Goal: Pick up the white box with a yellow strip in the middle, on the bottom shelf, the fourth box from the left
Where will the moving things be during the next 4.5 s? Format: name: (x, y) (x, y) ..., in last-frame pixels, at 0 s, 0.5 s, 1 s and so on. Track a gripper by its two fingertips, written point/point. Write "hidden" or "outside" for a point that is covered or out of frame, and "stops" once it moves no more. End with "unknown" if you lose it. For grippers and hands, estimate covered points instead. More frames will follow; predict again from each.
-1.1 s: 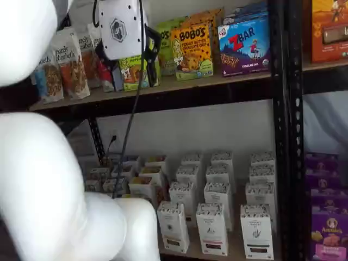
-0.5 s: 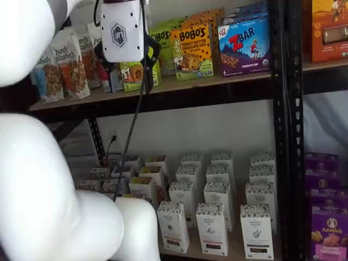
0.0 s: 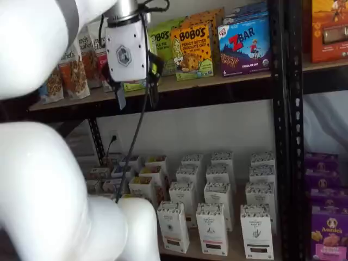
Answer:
gripper: (124, 103)/(154, 101) (130, 130)/(158, 127) (134, 151)/(160, 150) (136, 161)/(160, 161) (139, 167)/(162, 167) (143, 178)/(165, 178) (146, 188)/(167, 188) (147, 192)/(167, 193) (149, 196)/(169, 197) (152, 199)/(171, 201)

